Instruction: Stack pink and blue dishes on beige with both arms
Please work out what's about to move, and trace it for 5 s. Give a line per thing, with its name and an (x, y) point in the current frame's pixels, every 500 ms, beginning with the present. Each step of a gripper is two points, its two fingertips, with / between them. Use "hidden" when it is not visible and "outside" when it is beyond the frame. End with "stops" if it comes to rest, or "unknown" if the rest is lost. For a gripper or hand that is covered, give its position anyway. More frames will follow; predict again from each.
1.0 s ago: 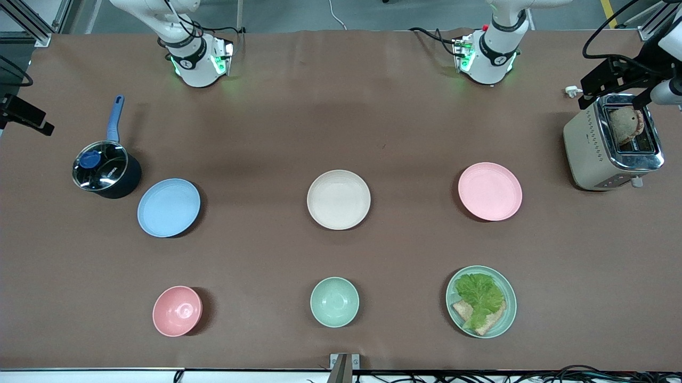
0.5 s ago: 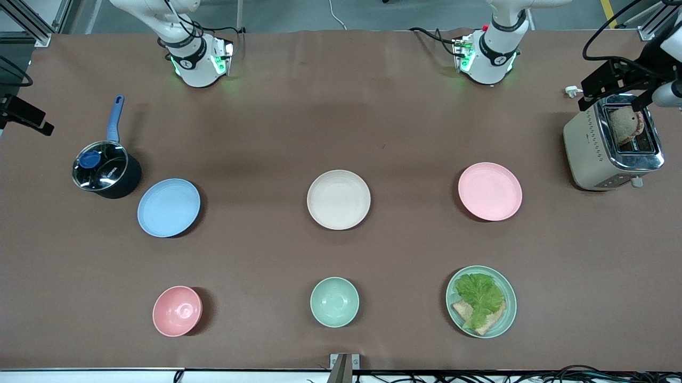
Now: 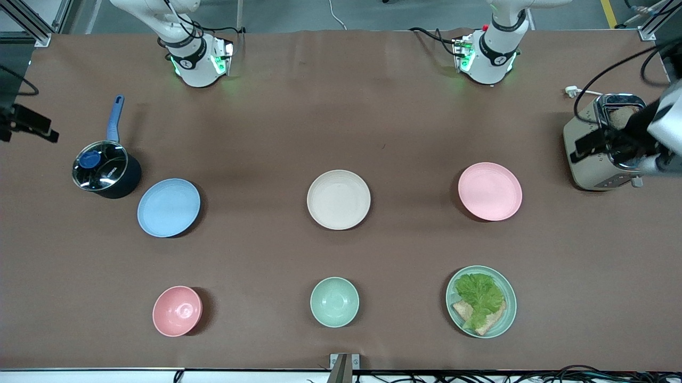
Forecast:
blue plate: (168, 207) (168, 207) (168, 207) (168, 207) (170, 209) (159, 208) (168, 203) (216, 197) (264, 190) (316, 186) (340, 191)
pink plate: (490, 191) (490, 191) (490, 191) (490, 191) (488, 191) (441, 190) (384, 191) (366, 194) (347, 198) (340, 199) (339, 199)
robot's left gripper: (573, 161)/(611, 163) (534, 190)/(565, 198) (505, 192)/(528, 203) (506, 199)/(519, 205) (517, 205)/(518, 206) (475, 191)/(476, 192) (394, 190)/(395, 190) (370, 192)/(372, 192) (361, 195)/(378, 195) (437, 199)/(471, 200) (531, 180)/(573, 182)
robot's right gripper: (12, 139)/(56, 140) (64, 202)/(96, 199) (112, 213)/(134, 209) (129, 215)/(148, 211) (144, 211)/(150, 210) (136, 213)/(138, 213) (116, 207)/(117, 207) (172, 207)/(174, 207) (222, 195)/(224, 195) (285, 182)/(287, 182) (314, 185)/(316, 186)

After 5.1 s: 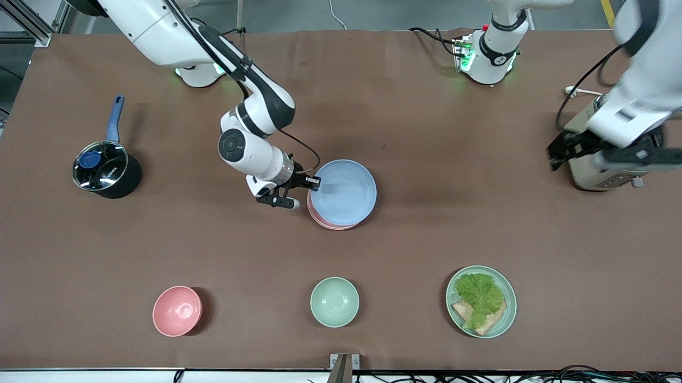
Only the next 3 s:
robot's left gripper: (552, 169)/(595, 170) (611, 129)/(663, 133) (623, 113)/(678, 118) (616, 113)/(666, 114) (605, 111)/(654, 113) (606, 111)/(656, 113) (611, 111)/(661, 111)
robot's right gripper: (314, 187)/(316, 188) (316, 186)/(317, 186) (312, 188)/(314, 188) (301, 189)/(315, 191) (233, 182)/(264, 186) (80, 173)/(114, 185) (7, 139)/(49, 148)

